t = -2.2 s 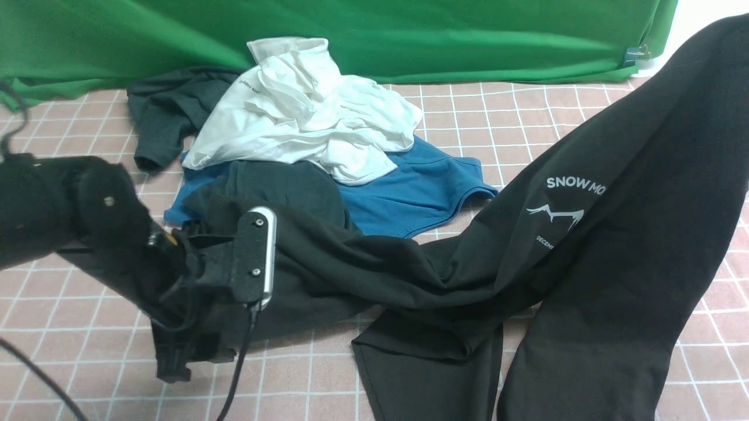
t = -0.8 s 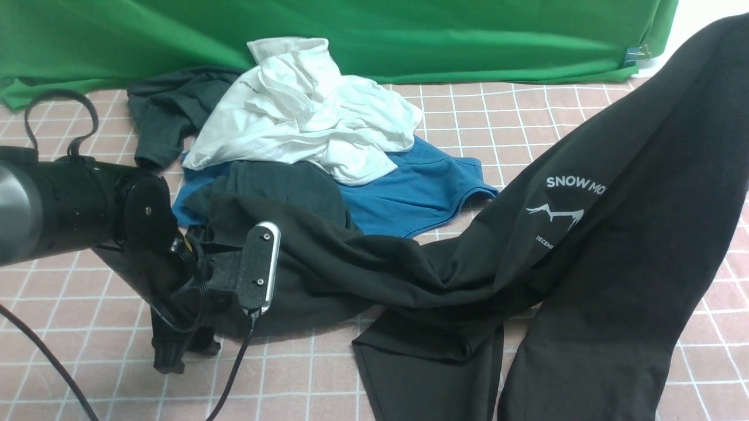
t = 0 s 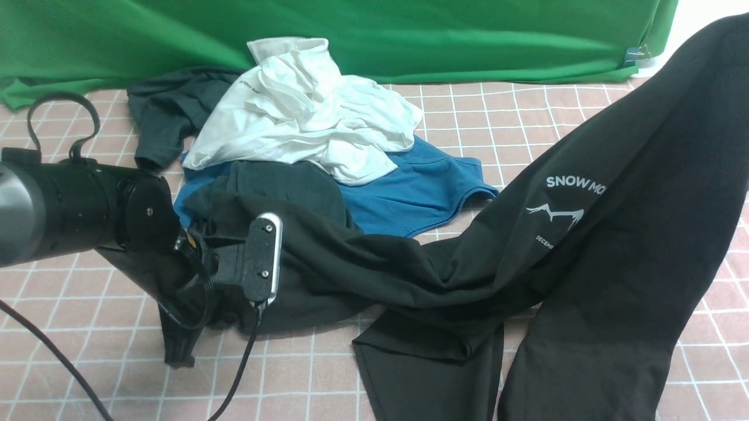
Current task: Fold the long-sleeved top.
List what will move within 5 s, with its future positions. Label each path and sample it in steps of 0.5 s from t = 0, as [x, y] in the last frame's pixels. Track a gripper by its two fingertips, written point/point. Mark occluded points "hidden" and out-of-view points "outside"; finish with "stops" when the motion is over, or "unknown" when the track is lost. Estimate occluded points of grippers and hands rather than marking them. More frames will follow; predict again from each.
black long-sleeved top: [538, 257] [530, 254] [519, 250] [496, 245] [471, 250] [462, 269] [462, 270] [462, 270] [462, 270] [470, 265] [480, 253]
robot's left gripper: [225, 311]/[225, 312] [205, 260]/[205, 261] [182, 145]/[182, 146] [165, 35]/[165, 36] [170, 99]/[171, 100] [195, 147]/[195, 149] [198, 144]/[199, 145] [200, 144]/[201, 145] [201, 144]/[201, 145] [201, 142]/[201, 143] [179, 91]/[180, 92]
robot's right gripper: outside outside outside outside [721, 91]/[731, 92] [678, 122]/[733, 128] [669, 196]/[721, 205] [641, 209]/[678, 212] [650, 213]/[664, 213] [682, 152]/[687, 152] [724, 91]/[730, 90]

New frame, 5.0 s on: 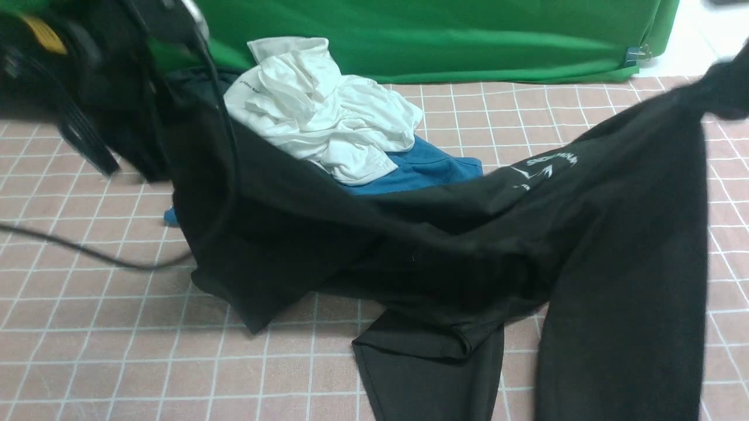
black long-sleeved top: [480, 253] [461, 219] [442, 185] [439, 150] [500, 113] [561, 75] [556, 99] [477, 191] [493, 189] [490, 211] [462, 213]
robot's left gripper: [179, 91]/[180, 92] outside outside outside outside outside [97, 26]/[98, 27] [115, 174]/[116, 175] [94, 153]/[95, 153] [104, 146]/[105, 147] [113, 155]/[114, 156]
robot's right gripper: [724, 91]/[730, 90] outside outside outside outside outside outside outside outside [737, 9]/[747, 9] [679, 120]/[728, 120]

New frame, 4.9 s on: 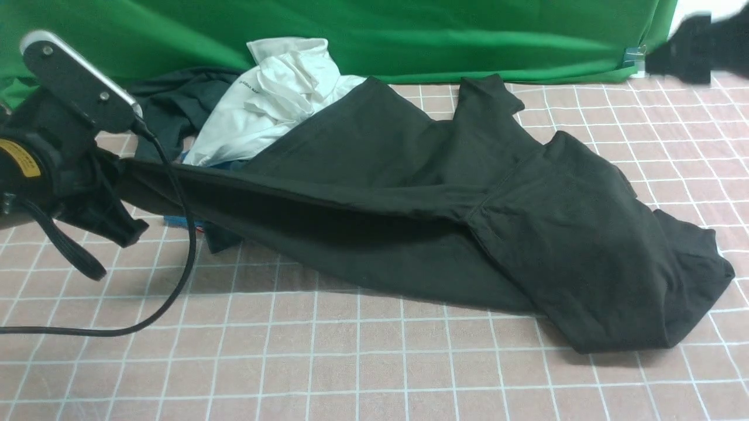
black long-sleeved top: [462, 214] [459, 210] [459, 210] [459, 210] [460, 211] [465, 216] [470, 220] [477, 222] [442, 269] [398, 278] [399, 285]
robot's left gripper: [113, 158]/[114, 159] [117, 136]/[118, 137] [117, 139]/[118, 140] [116, 140]/[117, 141] [117, 138]/[118, 139] [117, 139]/[118, 139] [108, 128]/[109, 129] [97, 139]/[98, 140] [47, 240]/[48, 241] [39, 260]/[41, 261] [11, 356]/[12, 357]
robot's right gripper: [684, 68]/[741, 67] [631, 318]/[684, 289] [620, 336]/[664, 314] [646, 344]/[695, 325] [630, 337]/[674, 321] [680, 344]/[686, 342] outside outside outside outside outside

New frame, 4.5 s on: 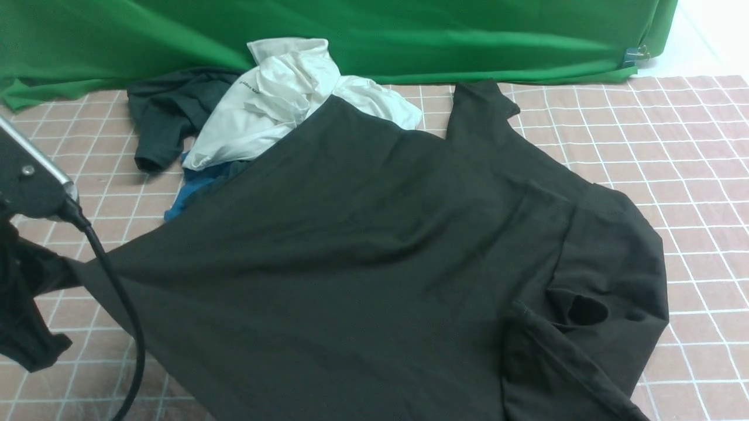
black long-sleeved top: [398, 278] [399, 285] [400, 290] [400, 290] [400, 290] [400, 290] [400, 290] [400, 290] [439, 275] [474, 240] [474, 246]
robot's left gripper: [39, 260]/[41, 261] [11, 356]/[12, 357] [21, 309]/[22, 310] [26, 301]/[27, 303] [27, 300]/[28, 301] [35, 295]/[36, 297] [36, 296]/[37, 297] [37, 296]/[38, 297] [86, 275]/[88, 276] [117, 319]/[118, 320] [127, 313]/[128, 314]
robot's right gripper: outside outside outside outside [623, 298]/[678, 282] [550, 253]/[601, 242] [571, 301]/[593, 293] [592, 265]/[597, 263] [730, 112]/[737, 111] outside [736, 138]/outside

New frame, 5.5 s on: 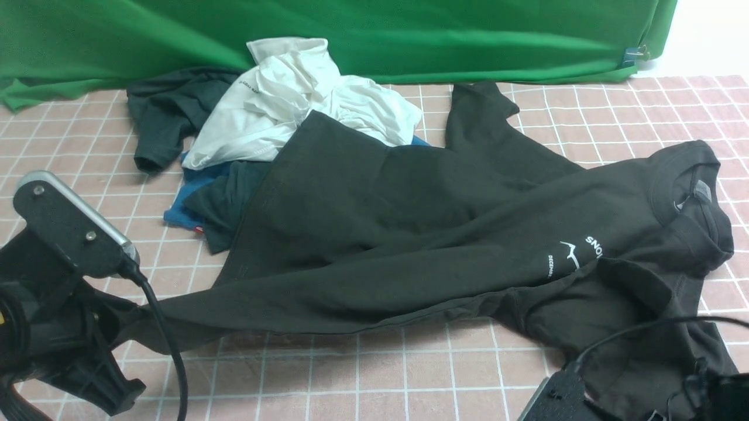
black long-sleeved top: [474, 246] [474, 246] [474, 248] [474, 251] [470, 261] [455, 279] [444, 294] stops
robot's left gripper: [127, 311]/[128, 312] [126, 318]/[127, 319] [126, 318]/[127, 319] [118, 317]/[119, 319] [104, 326]/[105, 327] [69, 348]/[70, 349] [79, 405]/[80, 406] [82, 405]/[83, 407] outside outside outside
robot's right gripper: outside outside outside outside outside outside outside outside [497, 258]/[500, 242] [351, 113]/[351, 98] [302, 142]/[303, 130]

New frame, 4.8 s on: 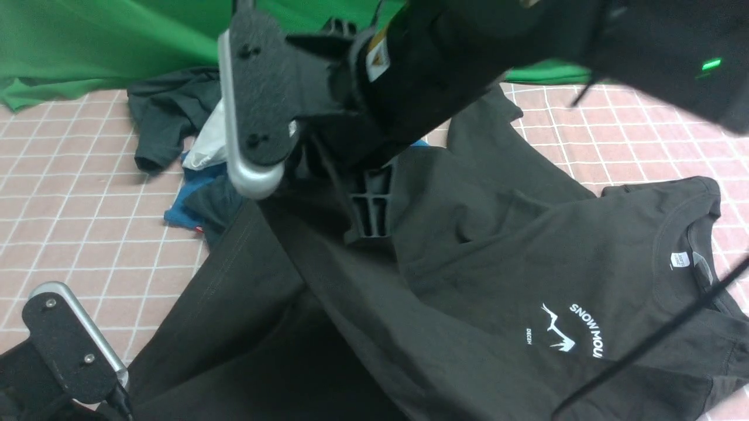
robot's left gripper: outside outside [93, 419]/outside [137, 345]/[171, 373] [233, 148]/[234, 149] [291, 52]/[313, 73] [322, 82]/[337, 106] [329, 117]/[333, 130] [324, 87]/[324, 88] [330, 89]/[335, 109] [326, 109]/[327, 138]
robot's right gripper: [324, 140]/[324, 127] [283, 156]/[284, 144] [295, 162]/[311, 94] [637, 97]/[648, 87] [679, 287]/[723, 280] [693, 277]/[736, 269] [696, 274]/[739, 266] [695, 274]/[738, 266] [695, 272]/[737, 262] [691, 264]/[733, 255] [690, 266]/[732, 256]

